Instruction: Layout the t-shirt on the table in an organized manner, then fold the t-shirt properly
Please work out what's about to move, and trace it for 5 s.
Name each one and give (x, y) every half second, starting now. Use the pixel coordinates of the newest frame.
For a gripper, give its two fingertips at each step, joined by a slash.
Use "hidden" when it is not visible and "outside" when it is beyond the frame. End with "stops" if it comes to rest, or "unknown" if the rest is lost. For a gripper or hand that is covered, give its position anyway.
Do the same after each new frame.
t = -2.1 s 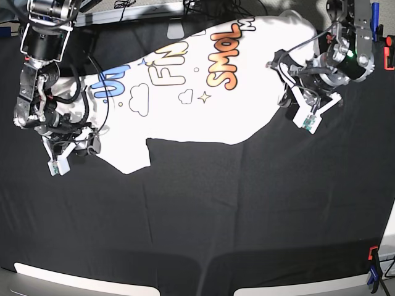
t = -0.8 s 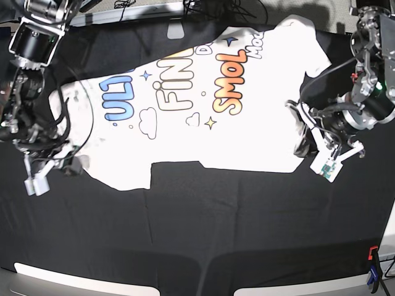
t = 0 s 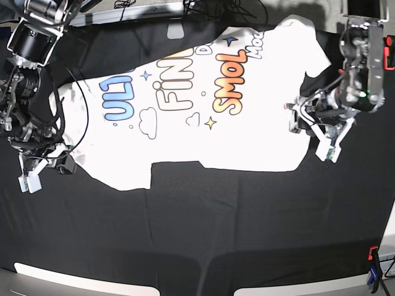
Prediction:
white printed t-shirt: (199, 110) (199, 110) (199, 110) (199, 110) (199, 110) (199, 110) (202, 109) (205, 107) (208, 105) stops
robot's left gripper: (305, 136)/(292, 133) (324, 143)/(312, 142) (318, 147)/(306, 146) (318, 138)/(307, 138) (311, 143)/(310, 143) stops
robot's right gripper: (72, 172)/(72, 172) (73, 172)/(72, 172) (77, 172)/(69, 172) (83, 175)/(69, 176) (89, 168)/(74, 173) (92, 177)/(78, 181) (105, 154)/(104, 154) (122, 154)/(122, 155) (122, 97)/(122, 97) (146, 92)/(133, 106) (135, 100)/(123, 113)

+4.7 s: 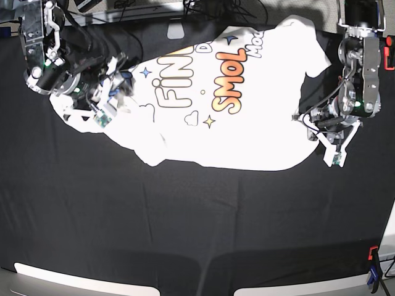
white printed t-shirt: (207, 104) (207, 104) (208, 105) (211, 113) (211, 129) (213, 149) (218, 163) (221, 169) (222, 172) (226, 172) (229, 169)
robot's left gripper: (310, 140)/(310, 140) (310, 140)/(310, 140) (309, 142)/(308, 142) (313, 197)/(312, 197) (329, 193)/(329, 193) (336, 221)/(336, 221) (340, 240)/(339, 240) (341, 245)/(340, 245) (343, 248)/(343, 248) (350, 254)/(337, 254) (370, 256)/(354, 258)
robot's right gripper: (131, 95)/(118, 110) (139, 94)/(128, 106) (129, 115)/(128, 115) (110, 170)/(109, 170) (85, 204)/(85, 204) (70, 238)/(70, 239) (106, 274)/(106, 274) (106, 276)/(106, 276) (103, 282)/(103, 282) (108, 283)/(99, 284) (112, 285)/(95, 289)

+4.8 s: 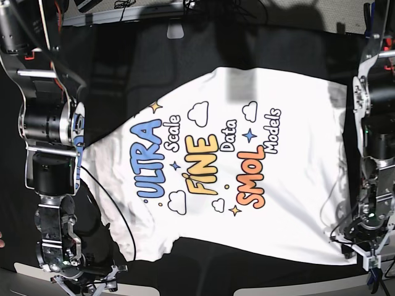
white printed t-shirt: (230, 170) (228, 167) (226, 163) (226, 163) (226, 163) (226, 163) (226, 163) (226, 166) (227, 179) (228, 190) (230, 192)
robot's left gripper: (365, 255)/(348, 258) (369, 257)/(352, 261) (347, 252)/(331, 252) (329, 245)/(315, 243) (328, 232)/(310, 223) (302, 132)/(283, 117) (296, 119)/(276, 105) stops
robot's right gripper: (112, 285)/(96, 288) (112, 286)/(96, 289) (115, 282)/(98, 284) (138, 271)/(124, 275) (151, 219)/(137, 228) (159, 107)/(148, 124) (161, 94)/(159, 111) (172, 92)/(172, 98) (194, 133)/(194, 133) (197, 223)/(197, 223) (205, 222)/(195, 231)

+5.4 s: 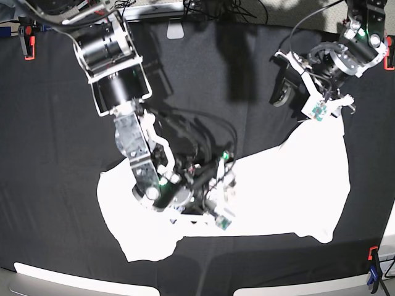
white printed t-shirt: (232, 192) (232, 192) (232, 192) (232, 192) (232, 192) (231, 191) (231, 190) (231, 189) (230, 188) (223, 183) (211, 172)
robot's left gripper: (295, 119)/(275, 106) (294, 122)/(275, 108) (294, 122)/(275, 108) (294, 122)/(275, 108) (294, 122)/(275, 108) (336, 124)/(315, 118) (339, 111)/(319, 106) (349, 116)/(330, 113) (344, 104)/(325, 101) (344, 109)/(342, 108) (351, 125)/(350, 125)
robot's right gripper: (227, 186)/(211, 204) (180, 150)/(175, 169) (199, 155)/(196, 174) (196, 173)/(194, 184) (196, 184)/(196, 184) (178, 171)/(178, 171) (175, 172)/(175, 172) (175, 172)/(175, 172) (180, 162)/(179, 163) (171, 132)/(170, 133) (138, 74)/(138, 75)

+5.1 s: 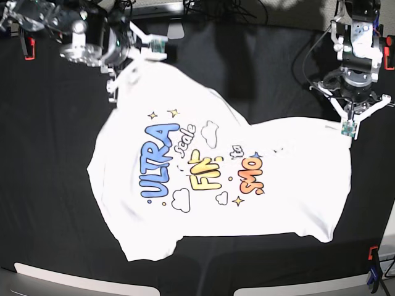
white printed t-shirt: (209, 169) (207, 165) (207, 164) (219, 156) (216, 141) (214, 148) (212, 155) (216, 164) (217, 168) (217, 173) (217, 173)
robot's left gripper: (351, 125)/(350, 125) (352, 120)/(350, 120) (351, 110)/(350, 110) (361, 93)/(359, 93) (365, 81)/(364, 80) (364, 93)/(363, 92) (361, 122)/(360, 121) (360, 149)/(359, 148) (358, 153)/(357, 152) (358, 157)/(356, 157) (358, 146)/(356, 146)
robot's right gripper: (138, 62)/(138, 63) (154, 56)/(154, 56) (145, 61)/(145, 61) (105, 59)/(105, 59) (96, 30)/(96, 30) (99, 51)/(98, 51) (104, 105)/(104, 105) (136, 163)/(136, 163) (129, 175)/(129, 176) (112, 189)/(112, 189) (143, 187)/(143, 187)

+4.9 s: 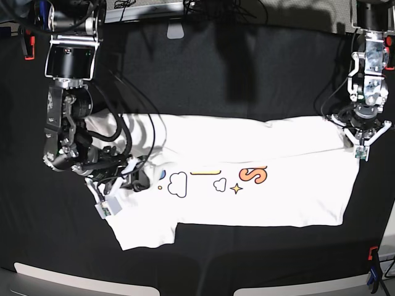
robot's left gripper: (358, 146)/(357, 146) (367, 146)/(351, 144) (364, 170)/(346, 166) (322, 124)/(305, 117) (321, 119)/(304, 113) (321, 119)/(304, 113) (321, 119)/(304, 113) (321, 119)/(304, 113) (329, 121)/(313, 114) (346, 137)/(333, 122) (336, 131)/(328, 114)
robot's right gripper: (143, 187)/(143, 187) (150, 190)/(136, 195) (153, 203)/(138, 212) (141, 115)/(126, 126) (121, 100)/(110, 108) (93, 111)/(83, 118) (93, 115)/(88, 119) (66, 123)/(66, 123) (83, 108)/(83, 108) (111, 99)/(104, 109) (115, 99)/(108, 110)

